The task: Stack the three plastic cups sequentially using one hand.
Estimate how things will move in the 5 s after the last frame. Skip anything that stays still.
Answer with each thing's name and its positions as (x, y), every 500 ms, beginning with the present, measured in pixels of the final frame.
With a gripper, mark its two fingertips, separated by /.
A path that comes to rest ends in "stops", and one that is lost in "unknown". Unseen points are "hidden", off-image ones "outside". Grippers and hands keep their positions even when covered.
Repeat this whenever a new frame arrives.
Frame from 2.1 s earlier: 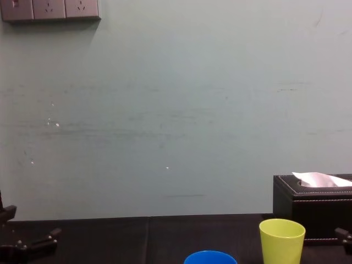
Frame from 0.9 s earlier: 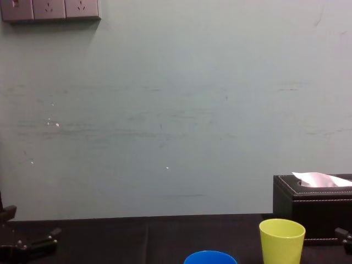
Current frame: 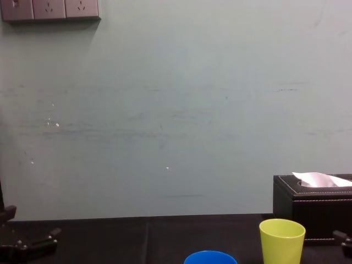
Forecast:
right gripper: (336, 235)/(351, 211) (349, 226)/(351, 206) outside outside outside outside outside outside outside outside outside

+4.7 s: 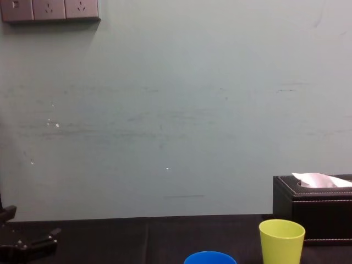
purple plastic cup: hidden hidden hidden hidden hidden hidden hidden hidden hidden (325, 249) (280, 202)
right gripper: outside outside outside outside outside outside outside outside outside (305, 249)/(331, 227) (257, 201)/(283, 183)

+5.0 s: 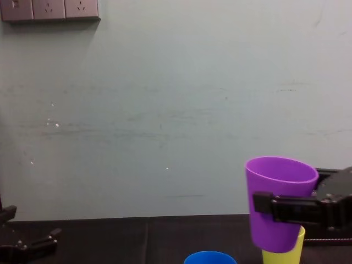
purple plastic cup: (280, 202) (252, 208) (225, 213) (220, 221) (216, 227) (213, 231) (212, 240) (211, 252) (211, 263) stops
right gripper: (257, 201)/(283, 183) (230, 206)/(256, 188) (203, 211)/(229, 193) (198, 220)/(225, 202) (194, 227)/(221, 208) (191, 231)/(218, 213) (189, 235)/(218, 214) (186, 239)/(220, 215) (183, 243)/(223, 216) (183, 243)/(223, 216) (222, 221)/(261, 198)

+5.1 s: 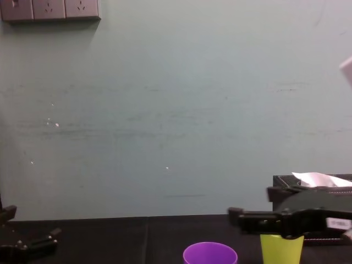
right gripper: (232, 216)/(271, 194) (256, 233)/(296, 217) (280, 250)/(320, 239) (299, 263)/(340, 258) (290, 263)/(331, 256) (282, 263)/(322, 250) (276, 262)/(317, 247) (274, 261)/(314, 247) (273, 261)/(314, 246) (272, 259)/(312, 245) (269, 258)/(309, 244)

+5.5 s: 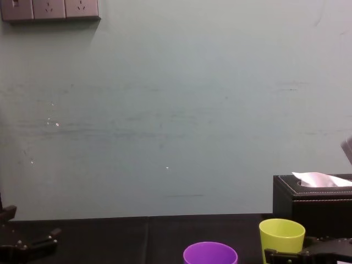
yellow-green plastic cup: (282, 250) (282, 250) (282, 250) (282, 250) (282, 250) (282, 250) (282, 250) (283, 249) (284, 243) (290, 218) (280, 191)
right gripper: (267, 256)/(307, 243) (266, 255)/(305, 241) (264, 254)/(303, 240) (262, 254)/(301, 240) (261, 253)/(299, 239) (259, 253)/(298, 239) (261, 252)/(294, 240) (263, 251)/(291, 241) (264, 245)/(293, 235) (268, 220)/(298, 209) (257, 192)/(287, 180)

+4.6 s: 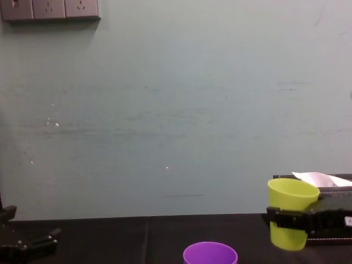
yellow-green plastic cup: (291, 212) (277, 185) (257, 176) (226, 192) (218, 210) (217, 219) (215, 225) (214, 232) (211, 238) (211, 242) (210, 263)
right gripper: (269, 214)/(299, 203) (254, 186)/(284, 174) (232, 176)/(263, 163) (201, 194)/(232, 179) (193, 212)/(224, 196) (193, 221)/(223, 204) (191, 228)/(221, 210) (190, 236)/(219, 217) (188, 244)/(217, 224) (188, 247)/(218, 225) (185, 250)/(224, 220)

